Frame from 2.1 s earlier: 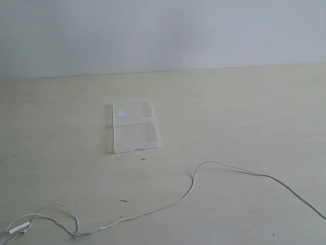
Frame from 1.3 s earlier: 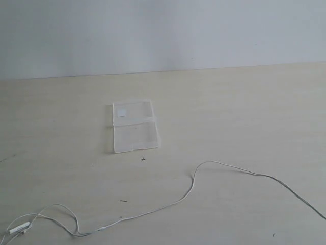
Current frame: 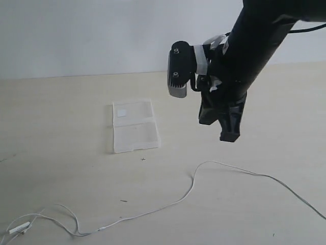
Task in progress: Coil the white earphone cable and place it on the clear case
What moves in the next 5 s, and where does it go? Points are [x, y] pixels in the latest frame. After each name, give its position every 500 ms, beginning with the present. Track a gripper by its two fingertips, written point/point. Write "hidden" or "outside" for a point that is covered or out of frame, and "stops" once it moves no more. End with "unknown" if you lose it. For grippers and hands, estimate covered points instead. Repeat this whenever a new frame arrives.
white earphone cable: [155, 210] [155, 210] [155, 210] [155, 210] [155, 210] [155, 210] [155, 191] [170, 140] [202, 116] [213, 105] [197, 107]
robot's right gripper: [205, 122]/[205, 122] [215, 153]/[218, 137] [238, 156]/[243, 139] [231, 139]/[236, 124] [221, 164]/[227, 148] [220, 171]/[227, 152] [220, 162]/[220, 162] outside outside stops

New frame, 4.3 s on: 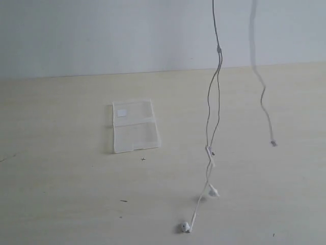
white earphone cable: [220, 105] [203, 106] [187, 108] [173, 110] [170, 108] [168, 107] [166, 108] [165, 109] [165, 110] [165, 113] [155, 113]
robot's left gripper: outside outside outside outside outside [57, 68]/[71, 78] [81, 79]/[95, 90] [125, 87]/[140, 110] [167, 79]/[185, 102] [167, 77]/[185, 94] [173, 85]/[173, 86]

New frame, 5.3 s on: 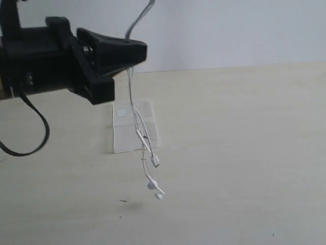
white earphone cable: [140, 110] [87, 69] [76, 73] [73, 91] [52, 97] [39, 94] [48, 93] [48, 89] [52, 92] [43, 89] [46, 90]
robot's left gripper: [141, 49]/[142, 50] outside outside outside outside outside [4, 1]/[5, 1] [36, 29]/[37, 29] outside outside outside
robot's right gripper: outside outside [202, 132]/[202, 132] [167, 157]/[176, 153] [143, 135]/[156, 136] [142, 133]/[152, 127] [149, 134]/[159, 115] [105, 125]/[130, 98] [68, 112]/[96, 86] [32, 113]/[59, 86] [33, 118]/[59, 91]

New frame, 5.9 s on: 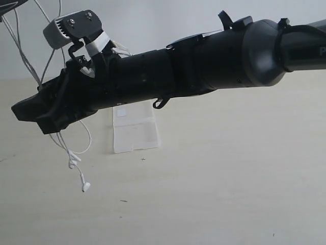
white earphone cable: [52, 92] [51, 89] [50, 88] [52, 93] [63, 79] [54, 73] [36, 81] [24, 104] [21, 118] [21, 107] [28, 110]
robot's right gripper: [16, 113]/[40, 93] [25, 105]/[32, 100] [26, 104]/[31, 101] [42, 119]/[47, 116] [61, 96]/[66, 94] [56, 80]/[61, 78] [18, 86]/[50, 69] outside/[37, 66] outside/[44, 55] outside/[41, 51] outside/[13, 52]

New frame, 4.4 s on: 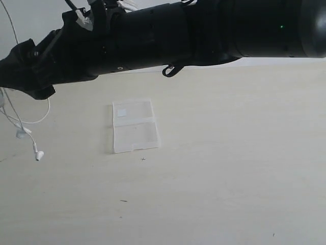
white earphone cable: [19, 102] [26, 112] [29, 106] [28, 109] [42, 110] [58, 100] [69, 84] [80, 71] [84, 89] [97, 94] [115, 87]
robot's left gripper: outside outside outside outside outside outside [7, 73]/[8, 73] [67, 83]/[68, 83] [42, 127]/[71, 127] [33, 112]/[61, 112] [29, 122]/[47, 122]
robot's right gripper: outside/[43, 51] outside/[20, 52] outside outside [0, 93]/[4, 91] [59, 92]/[62, 90] [62, 36]/[64, 33] [67, 45]/[70, 43] [75, 48]/[77, 46] [92, 80]/[94, 79] [107, 79]/[109, 78]

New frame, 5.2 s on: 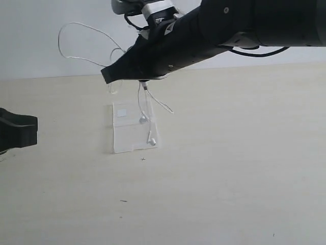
white earphone cable: [122, 84] [121, 59] [132, 89] [132, 100] [134, 112] [134, 120] [135, 119] [137, 121] stops
robot's left gripper: [33, 126]/[35, 126] [26, 168]/[26, 168] [22, 201]/[22, 201] [21, 202]/[22, 202] [21, 206]/[22, 206] [22, 206]/[22, 206] [23, 204]/[23, 204] [23, 204]/[24, 204] [22, 203]/[23, 203] stops
robot's right gripper: [127, 72]/[129, 71] [123, 50]/[126, 50] [128, 72]/[130, 72] [129, 85]/[131, 85] [139, 114]/[141, 114] [132, 106]/[133, 106] [128, 104]/[138, 104] [129, 119]/[150, 118] [136, 96]/[157, 94] [172, 94]/[173, 94] [240, 193]/[240, 193]

